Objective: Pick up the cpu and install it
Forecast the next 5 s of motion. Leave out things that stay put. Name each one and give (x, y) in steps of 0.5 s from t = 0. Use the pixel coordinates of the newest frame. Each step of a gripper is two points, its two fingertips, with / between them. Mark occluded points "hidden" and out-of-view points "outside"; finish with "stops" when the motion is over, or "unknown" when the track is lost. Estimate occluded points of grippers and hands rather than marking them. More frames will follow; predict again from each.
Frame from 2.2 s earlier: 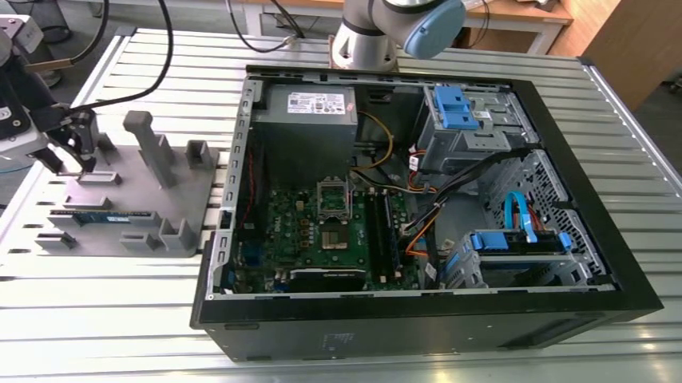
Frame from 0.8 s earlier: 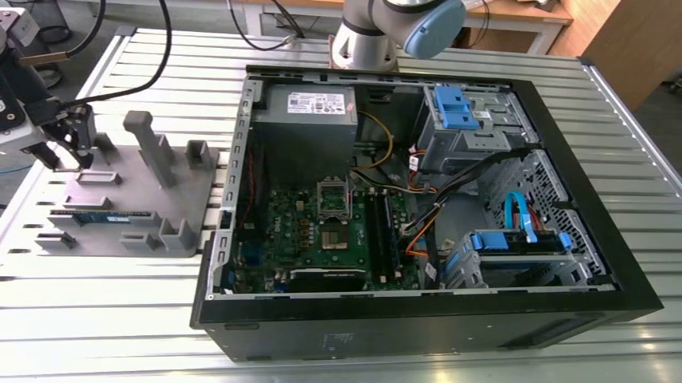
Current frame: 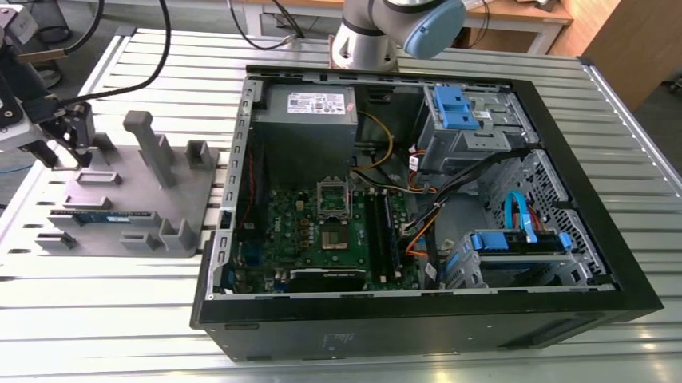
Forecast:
silver square CPU: (66, 161) (64, 158) (62, 155) (60, 154) (59, 151) (57, 149) stops
gripper: (92, 169)/(64, 170) (90, 167)/(62, 168) (89, 165)/(60, 166) (87, 163)/(58, 164) (85, 160)/(56, 161) (83, 158)/(54, 160) stops

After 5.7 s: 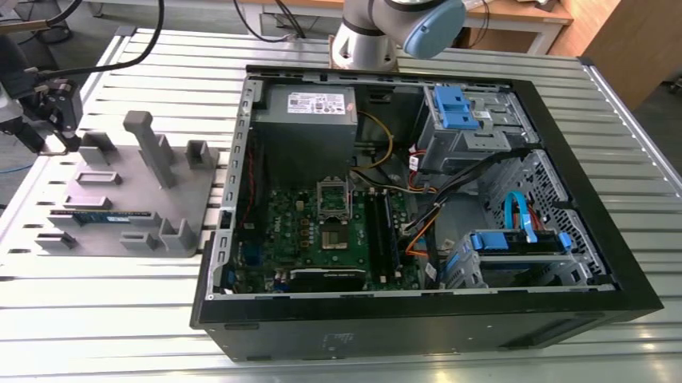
silver square CPU: (53, 145) (51, 142) (49, 140) (47, 138) (42, 131) (37, 124) (31, 117) (24, 109) (17, 102) (14, 99) (13, 97)
gripper: (81, 155)/(51, 156) (81, 155)/(51, 156) (79, 153)/(49, 154) (76, 149)/(45, 150) (71, 143)/(40, 144) (66, 136)/(34, 138) (60, 129)/(28, 131) (55, 122)/(21, 123) (49, 116)/(15, 117) (46, 111)/(11, 112) (44, 110)/(10, 111)

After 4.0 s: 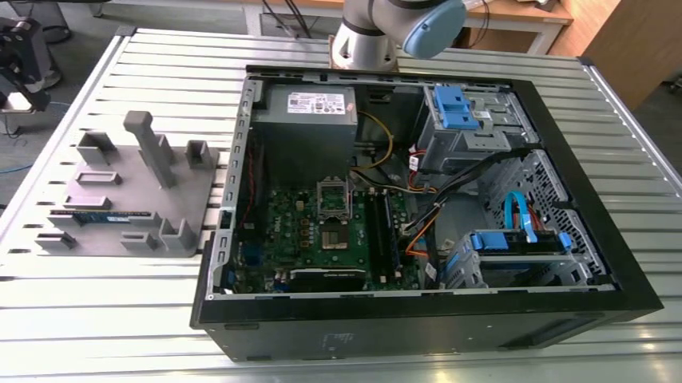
silver square CPU: (17, 102) (14, 99) (13, 97) (15, 97) (17, 97) (19, 97) (22, 97) (24, 97) (26, 97) stops
gripper: (49, 116)/(15, 117) (46, 111)/(11, 112) (44, 110)/(10, 111) (45, 110)/(10, 111) (47, 110)/(12, 111) (50, 110)/(16, 111) (54, 110)/(19, 111) (57, 110)/(23, 111) stops

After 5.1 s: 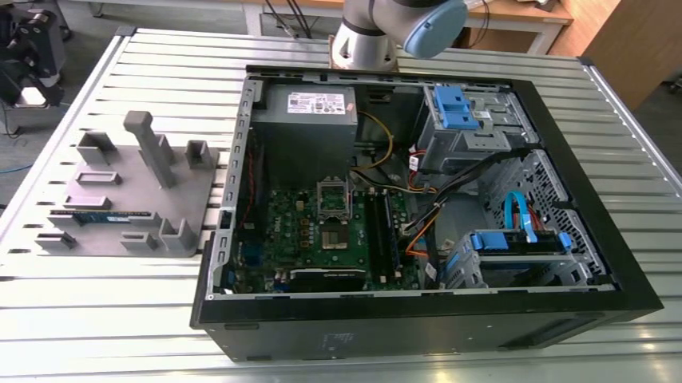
silver square CPU: (32, 97) (33, 97) (35, 97) (37, 97) (39, 97) (41, 97) (43, 98) (45, 98) stops
gripper: (62, 110)/(28, 111) (63, 110)/(29, 111) (65, 110)/(30, 111) (66, 110)/(32, 111) (68, 110)/(34, 111) (70, 110)/(36, 111) (72, 110)/(38, 111) (74, 110)/(40, 111) stops

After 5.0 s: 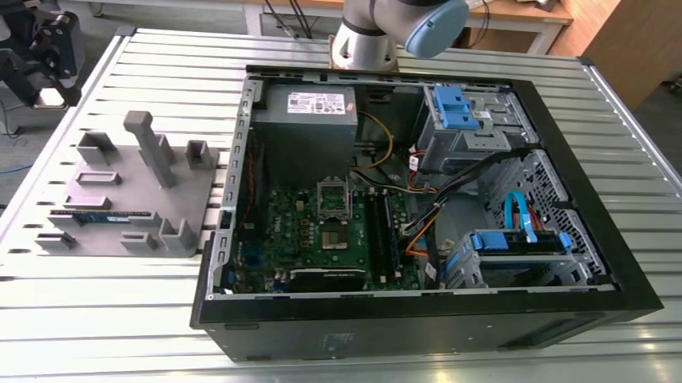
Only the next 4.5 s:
silver square CPU: (50, 98) (52, 98) (54, 98) (56, 98) (58, 98) (60, 98) (62, 98) (64, 98) stops
gripper: (79, 110)/(45, 111) (81, 110)/(47, 111) (83, 110)/(49, 111) (85, 110)/(51, 111) (87, 110)/(52, 112) (88, 110)/(54, 112) (90, 110)/(56, 112) (92, 110)/(58, 112) stops

